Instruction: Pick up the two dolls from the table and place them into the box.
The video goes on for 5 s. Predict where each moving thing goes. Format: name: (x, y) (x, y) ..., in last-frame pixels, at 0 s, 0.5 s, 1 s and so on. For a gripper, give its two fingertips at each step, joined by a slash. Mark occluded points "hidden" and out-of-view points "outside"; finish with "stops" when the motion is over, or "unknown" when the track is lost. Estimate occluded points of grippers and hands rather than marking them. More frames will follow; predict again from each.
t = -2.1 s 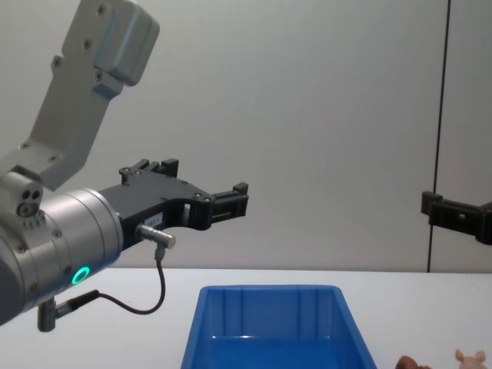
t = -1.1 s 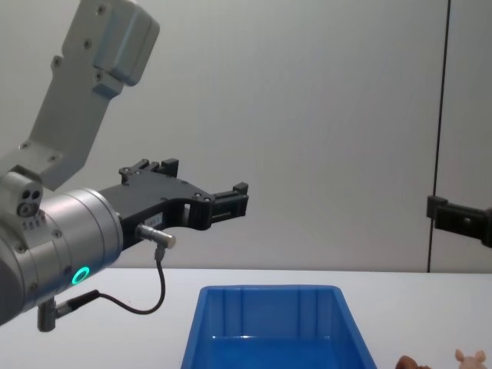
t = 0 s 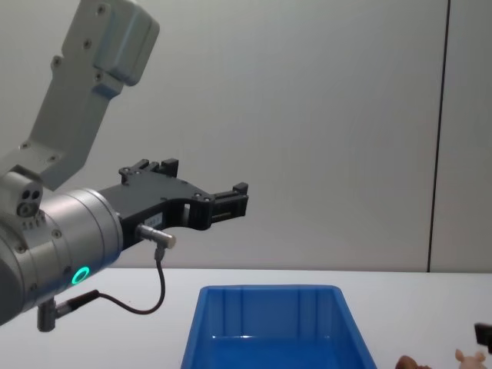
pink toy pig: (472, 365) (472, 365) (472, 365) (470, 363) (466, 347) (445, 292) (383, 266) (349, 304) (315, 342) (294, 365) (294, 365)
right gripper: (479, 334)/(490, 307) (464, 367)/(490, 345) outside outside outside (432, 310)/(456, 295) (377, 280)/(402, 265) (366, 291)/(402, 271) (355, 302)/(402, 276) (367, 319)/(420, 291) (406, 351)/(459, 322)

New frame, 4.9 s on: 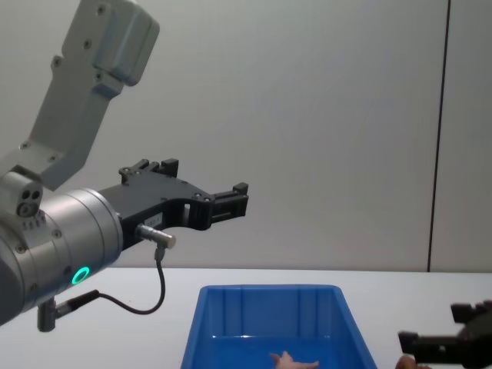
pink toy pig: (294, 365) (294, 365) (294, 365) (294, 365) (294, 365) (294, 365) (294, 365) (262, 364) stops
brown toy lion: (414, 366) (414, 366) (412, 356) (409, 331) (406, 306) (384, 247) (343, 262) (301, 355) stops
left gripper: (172, 165)/(242, 191) (172, 165)/(242, 191) (172, 165)/(242, 191) (172, 165)/(242, 191) (172, 165)/(242, 191) (172, 165)/(242, 191) (172, 165)/(242, 191) (172, 165)/(242, 191) (172, 165)/(242, 192) (167, 170)/(237, 197) (132, 199)/(203, 232)
right gripper: (404, 341)/(457, 312) (406, 367)/(458, 353) (400, 360)/(444, 358) (398, 339)/(431, 332) (396, 317)/(418, 305) (375, 259)/(395, 246) (333, 274)/(355, 260) (308, 309)/(351, 284) (343, 312)/(393, 283) (392, 319)/(439, 289) (406, 323)/(453, 292)

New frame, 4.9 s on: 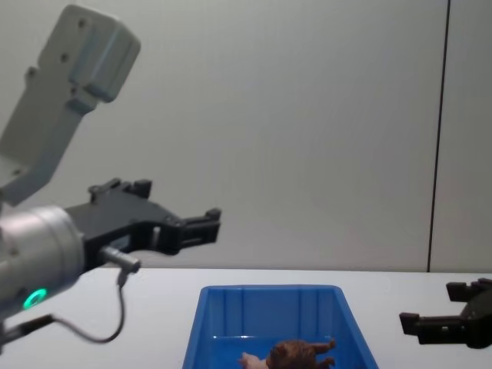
small blue toy: hidden hidden hidden hidden hidden hidden hidden hidden hidden (153, 328) (191, 280)
left gripper: (145, 186)/(215, 218) (82, 253)/(155, 288) (61, 317)/(132, 346) (63, 358)/(132, 367) outside outside outside outside outside (161, 319)/(174, 326) (198, 271)/(213, 279)

